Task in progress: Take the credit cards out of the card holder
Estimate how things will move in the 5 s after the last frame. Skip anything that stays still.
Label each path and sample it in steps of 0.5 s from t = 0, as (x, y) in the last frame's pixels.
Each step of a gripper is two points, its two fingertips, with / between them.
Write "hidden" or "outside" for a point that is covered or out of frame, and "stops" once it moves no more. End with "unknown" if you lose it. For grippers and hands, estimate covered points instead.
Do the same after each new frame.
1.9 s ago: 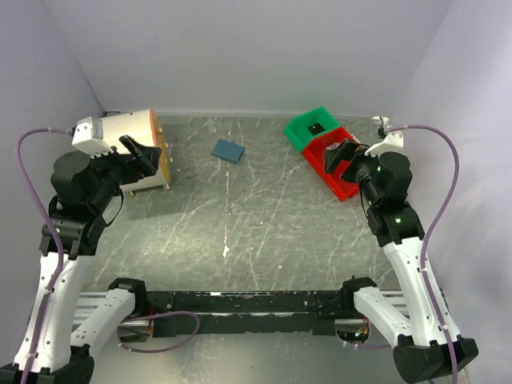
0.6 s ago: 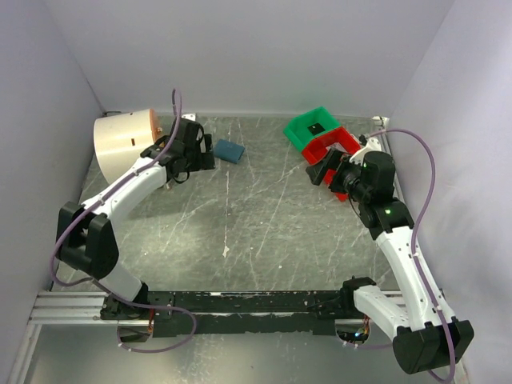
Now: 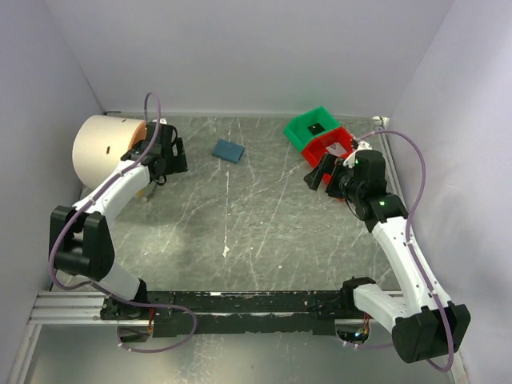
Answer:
blue card holder: (228, 151) (228, 151) (228, 151) (228, 151) (228, 151) (228, 151) (229, 157) (240, 196) (244, 208) (245, 209) (252, 211)
robot's left gripper: (155, 171)/(180, 167) (159, 174)/(184, 170) (169, 183)/(192, 182) (160, 196)/(185, 195) (160, 196)/(184, 195) (155, 195)/(180, 194) (153, 195)/(179, 194) (149, 196)/(175, 195) stops
robot's right gripper: (305, 178)/(330, 185) (305, 181)/(331, 190) (287, 173)/(308, 182) (250, 157)/(270, 161) (225, 156)/(243, 156) (227, 152)/(243, 149) (238, 154)/(241, 154) (248, 198)/(257, 198) (250, 196)/(264, 194) (253, 211)/(259, 210) (262, 211)/(263, 211)

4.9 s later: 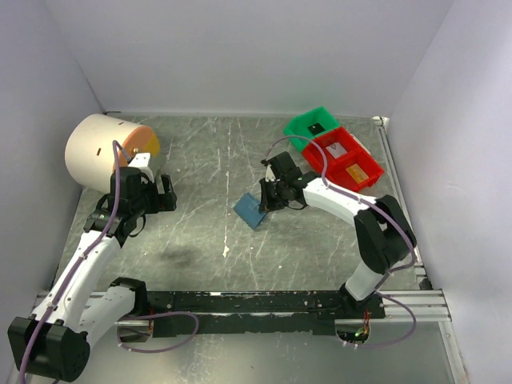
blue card holder: (250, 210) (270, 216) (269, 225) (268, 234) (266, 243) (266, 243) (262, 247) (258, 250) stops
robot's left gripper: (150, 199)/(176, 197) (148, 199)/(175, 197) (138, 200)/(166, 196) (132, 202)/(160, 195) (132, 203)/(160, 196) (133, 203)/(161, 196) (135, 203)/(163, 197) stops
robot's right gripper: (260, 211)/(261, 211) (275, 217)/(276, 217) (285, 228)/(287, 227) (264, 248)/(266, 247) (253, 225)/(270, 222) (264, 238)/(277, 236) (261, 250)/(271, 251) (278, 175)/(308, 181) (321, 152)/(344, 166) (330, 158)/(345, 169) (330, 159)/(340, 165)

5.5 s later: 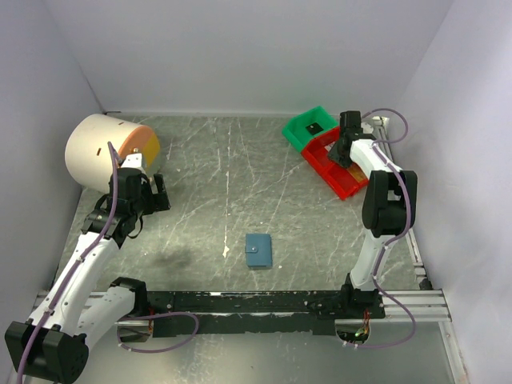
green and red bin tray: (332, 152) (322, 156) (287, 167) (255, 178) (248, 183) stops
robot's left gripper: (139, 202)/(166, 197) (139, 202)/(166, 197) (138, 201)/(166, 197) (138, 201)/(166, 197) (139, 201)/(167, 197) (139, 201)/(167, 197) (139, 201)/(167, 197) (139, 201)/(167, 197) (140, 201)/(167, 197) (144, 201)/(171, 197) (157, 203)/(183, 202)
robot's right gripper: (332, 161)/(338, 165) (327, 166)/(333, 169) (297, 175)/(304, 177) (270, 186)/(276, 187) (264, 190)/(270, 190) (259, 193)/(265, 193) (263, 192)/(269, 193) (262, 191)/(268, 191) (256, 192)/(271, 191) (260, 193)/(280, 194) (263, 236)/(273, 238)

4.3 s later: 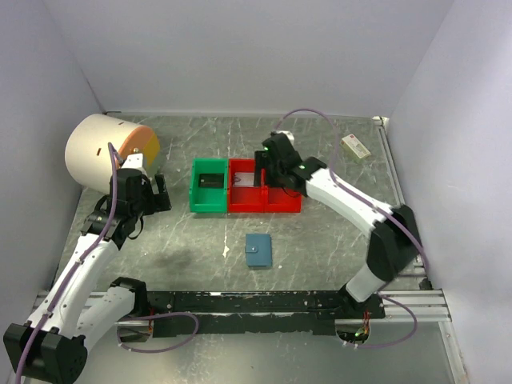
blue card holder: (258, 250) (258, 250) (258, 255) (258, 267) (258, 271) (258, 272) (258, 273) (258, 268) stops
robot's left gripper: (140, 201)/(168, 197) (152, 204)/(178, 202) (187, 208)/(208, 209) (228, 259)/(246, 262) (247, 262)/(261, 265) (247, 265)/(257, 266) (248, 265)/(256, 266) (245, 263)/(263, 266) (252, 264)/(264, 265) (249, 263)/(261, 263) (249, 261)/(257, 261)
robot's right gripper: (256, 181)/(278, 181) (268, 235)/(281, 237) (262, 246)/(266, 248) (265, 264)/(267, 264) (265, 265)/(267, 265) (266, 265)/(268, 266) (265, 269)/(268, 271) (266, 261)/(267, 261) stops

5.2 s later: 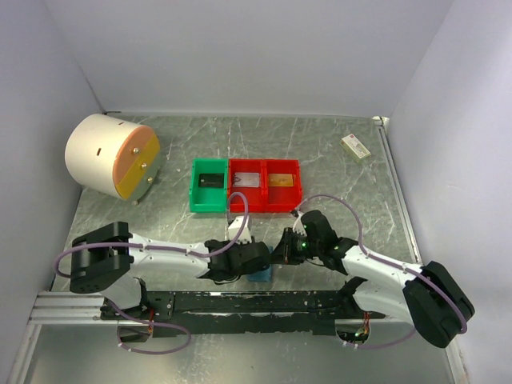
robot's left gripper: (248, 261)/(256, 261) (231, 262)/(238, 261) (231, 262)/(247, 261) (237, 264)/(245, 263) (241, 264)/(241, 264) (238, 260)/(238, 260) (251, 255)/(251, 255) (254, 255)/(254, 255) (247, 255)/(247, 255) (221, 262)/(221, 262) (218, 265)/(218, 265)
robot's right gripper: (268, 260)/(269, 261) (266, 260)/(267, 261) (265, 261)/(267, 262) (264, 262)/(266, 262) (264, 262)/(266, 263) (263, 250)/(274, 250) (257, 257)/(268, 259) (258, 254)/(269, 256) (265, 257)/(276, 258) (263, 253)/(273, 255) (261, 256)/(268, 257)

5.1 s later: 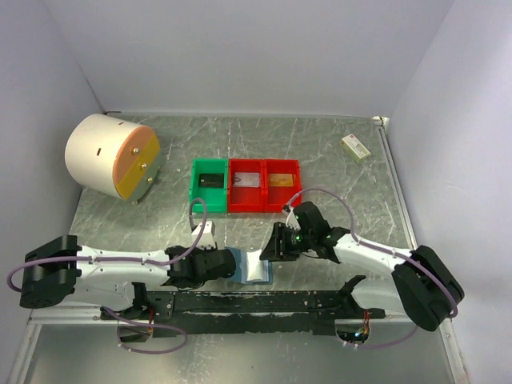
robot's left gripper: (218, 265)/(218, 265) (220, 264)/(220, 264) (220, 264)/(220, 264) (220, 264)/(220, 264) (218, 265)/(218, 265) (214, 268)/(214, 268) (211, 270)/(217, 269) (208, 270)/(224, 266) stops
robot's right gripper: (260, 257)/(268, 259) (255, 247)/(263, 248) (254, 250)/(262, 250) (250, 254)/(257, 255) (237, 262)/(245, 262) (226, 268)/(236, 268) (227, 271)/(235, 272) (232, 272)/(235, 272) stops

